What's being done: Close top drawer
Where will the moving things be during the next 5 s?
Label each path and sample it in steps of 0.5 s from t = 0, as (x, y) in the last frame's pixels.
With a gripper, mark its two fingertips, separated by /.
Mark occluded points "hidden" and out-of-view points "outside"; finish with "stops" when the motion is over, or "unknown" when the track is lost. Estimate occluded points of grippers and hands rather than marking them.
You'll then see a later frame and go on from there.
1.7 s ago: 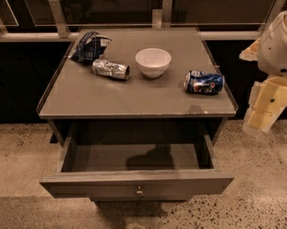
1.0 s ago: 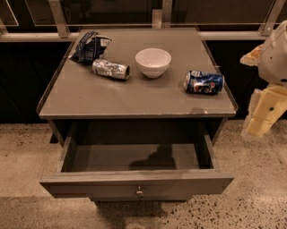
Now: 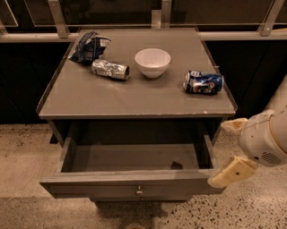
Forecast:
gray wooden drawer: (137, 161) (137, 161) (137, 161) (137, 161) (137, 161) (137, 161) (137, 159) (137, 159) (136, 157) (137, 153) (137, 153)
robot gripper with yellow fingers: (222, 125)/(210, 182) (214, 142)/(210, 163) (213, 164)/(212, 171) (214, 187)/(214, 193) (213, 209)/(214, 215) (207, 216)/(207, 221) (190, 194)/(190, 198) (189, 192)/(188, 196) (185, 187)/(185, 191) (181, 180)/(181, 185) (183, 181)/(182, 185)

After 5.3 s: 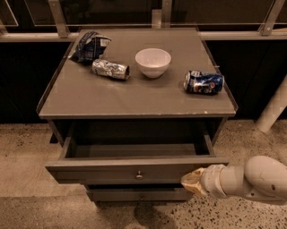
gray wooden drawer: (137, 153) (137, 150) (137, 148) (137, 144) (137, 142) (138, 139) stops
robot gripper with yellow fingers: (182, 179)/(181, 183) (179, 175)/(179, 178) (178, 172)/(178, 175) (172, 163)/(172, 166) (168, 157)/(167, 160) (169, 153)/(168, 156) (169, 151)/(168, 155) (171, 151)/(170, 155) (176, 155)/(174, 158) (179, 156)/(177, 160) (181, 151)/(174, 164)

